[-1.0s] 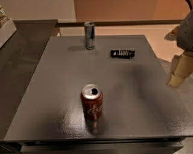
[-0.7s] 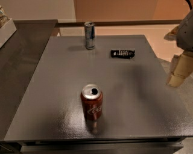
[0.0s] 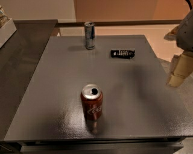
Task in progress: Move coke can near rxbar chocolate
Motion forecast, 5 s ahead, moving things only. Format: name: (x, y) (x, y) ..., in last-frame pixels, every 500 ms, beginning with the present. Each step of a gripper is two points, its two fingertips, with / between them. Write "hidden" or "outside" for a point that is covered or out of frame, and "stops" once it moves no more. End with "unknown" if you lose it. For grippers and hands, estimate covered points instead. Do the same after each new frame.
red coke can: (92, 102) (92, 102) (92, 102) (92, 102) (92, 102) (92, 102) (92, 102) (92, 102) (92, 102) (96, 100) (102, 97)
robot gripper with beige fingers: (170, 85)/(164, 38) (157, 96)/(153, 44) (144, 106)/(138, 53) (130, 114)/(126, 60) (120, 119)/(117, 65) (112, 123)/(109, 68) (103, 127)/(101, 71) (97, 124)/(95, 76) (89, 112)/(89, 88) (93, 107)/(94, 86) (98, 103)/(100, 83)

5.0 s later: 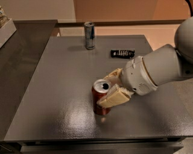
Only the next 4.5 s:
red coke can: (102, 97) (117, 85) (138, 66) (145, 53) (146, 49) (144, 49) (141, 50) (139, 52) (137, 55) (138, 55)
robot gripper with beige fingers: (98, 103)/(100, 83) (113, 89)/(117, 72) (133, 69)/(137, 55) (140, 54)/(145, 42) (141, 50)/(146, 39) (139, 50)/(143, 40) (136, 51)/(141, 42) (134, 53)/(139, 44) (132, 56)/(137, 47) (133, 55)/(137, 47)

